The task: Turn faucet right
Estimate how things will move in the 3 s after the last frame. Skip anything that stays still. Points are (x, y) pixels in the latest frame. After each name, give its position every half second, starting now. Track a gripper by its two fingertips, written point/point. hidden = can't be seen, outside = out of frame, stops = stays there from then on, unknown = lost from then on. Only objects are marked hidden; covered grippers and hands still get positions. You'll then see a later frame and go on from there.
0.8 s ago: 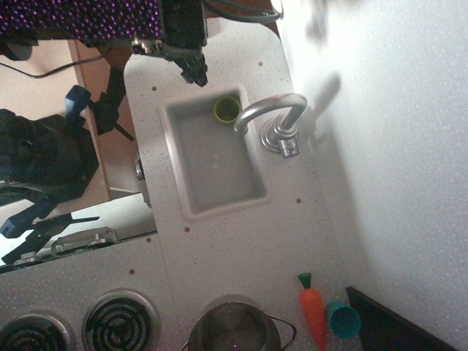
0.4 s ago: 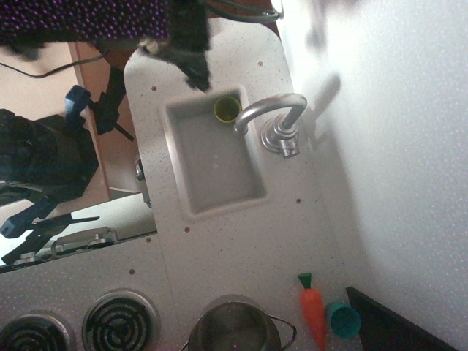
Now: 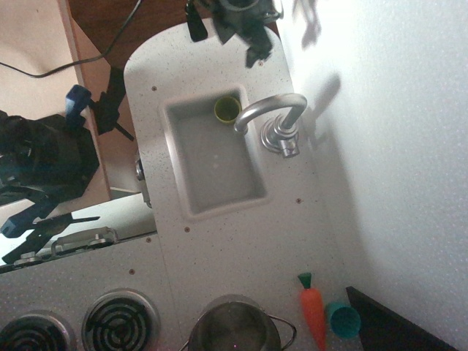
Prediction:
silver curved faucet: (273, 122) (277, 127) (279, 129) (279, 129) (279, 129) (289, 132) (295, 134)
black robot gripper: (260, 60)/(249, 67) (260, 119)/(245, 115) (260, 150)/(244, 141) (256, 149)/(241, 142) (244, 132)/(230, 126) (281, 163)/(268, 156) (303, 182)/(290, 175)

